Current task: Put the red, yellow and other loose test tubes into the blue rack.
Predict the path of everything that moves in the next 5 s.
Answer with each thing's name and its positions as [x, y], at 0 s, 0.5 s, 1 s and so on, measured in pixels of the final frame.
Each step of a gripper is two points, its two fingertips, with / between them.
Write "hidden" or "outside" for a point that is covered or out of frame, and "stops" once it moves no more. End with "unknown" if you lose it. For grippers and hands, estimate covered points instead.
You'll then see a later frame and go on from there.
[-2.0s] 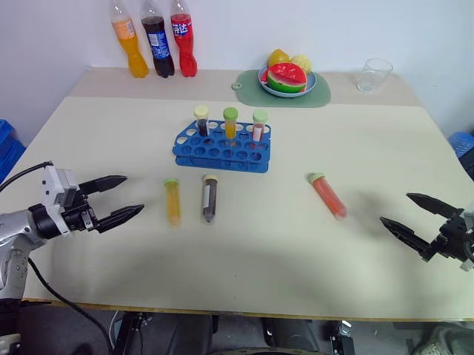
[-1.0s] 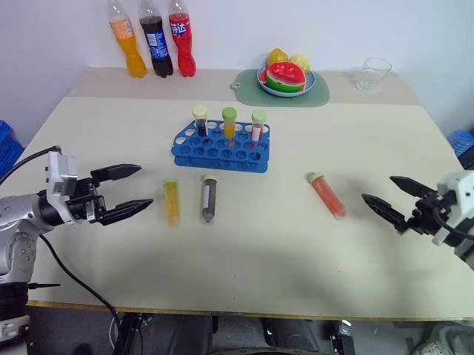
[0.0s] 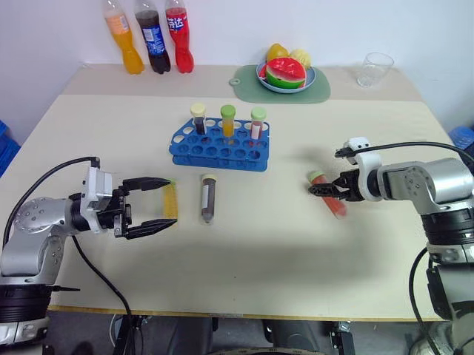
red test tube with green cap: [328, 195] [338, 190] [292, 169] [253, 129] [245, 135] [242, 139] [251, 147] [251, 148] [256, 148] [264, 148] [264, 148]
left gripper: [171, 182]/[178, 220] [167, 182]/[177, 220] [160, 177]/[173, 207] [139, 155]/[161, 177] [133, 155]/[157, 176] [132, 155]/[157, 176] [128, 152]/[156, 166] [139, 157]/[161, 160] [162, 171]/[170, 172] [163, 175]/[174, 177] [170, 182]/[181, 183]
right gripper: [329, 183]/[308, 190] [335, 178]/[322, 186] [292, 154]/[276, 165] [260, 112]/[241, 118] [252, 119]/[234, 124] [249, 126]/[232, 130] [267, 138]/[242, 146] [279, 148]/[260, 173] [286, 164]/[274, 199] [280, 174]/[275, 212] [281, 172]/[276, 210]

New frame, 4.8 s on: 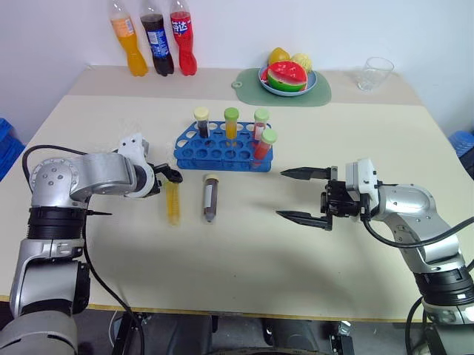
yellow test tube with green cap: [173, 201] [170, 202] [163, 168] [184, 157] [211, 152] [239, 147] stops
left gripper: [170, 177]/[183, 180] [170, 189]/[178, 187] [161, 153]/[173, 154] [180, 143]/[194, 145] [206, 140]/[221, 143] [232, 138]/[248, 141] [219, 107]/[246, 112] [204, 137]/[222, 137] [210, 164]/[225, 170] [209, 180]/[233, 184] [212, 185]/[221, 183]
right gripper: [280, 173]/[276, 212] [282, 170]/[276, 209] [287, 168]/[279, 204] [294, 164]/[285, 200] [302, 160]/[291, 197] [310, 157]/[297, 193] [311, 157]/[298, 193] [308, 162]/[296, 197] [308, 166]/[295, 199] [304, 181]/[295, 217] [308, 190]/[302, 230]

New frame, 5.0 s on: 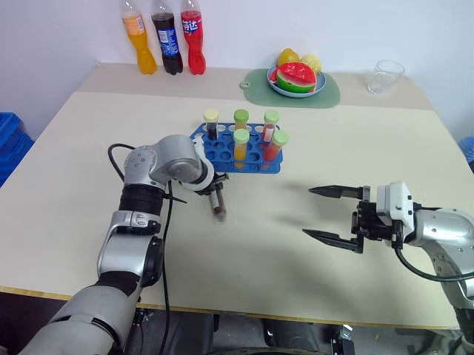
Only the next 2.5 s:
dark test tube with cream cap: [216, 197] [200, 154] [194, 121] [208, 137] [209, 146] [207, 147]
left gripper: [212, 185]/[221, 183] [194, 141]/[207, 143] [187, 108]/[203, 113] [200, 128]/[215, 133] [200, 140]/[224, 152] [165, 162]/[192, 180]
right gripper: [308, 190]/[302, 230] [305, 181]/[299, 220] [304, 175]/[297, 212] [309, 175]/[301, 212] [313, 171]/[303, 208] [334, 180]/[317, 208]

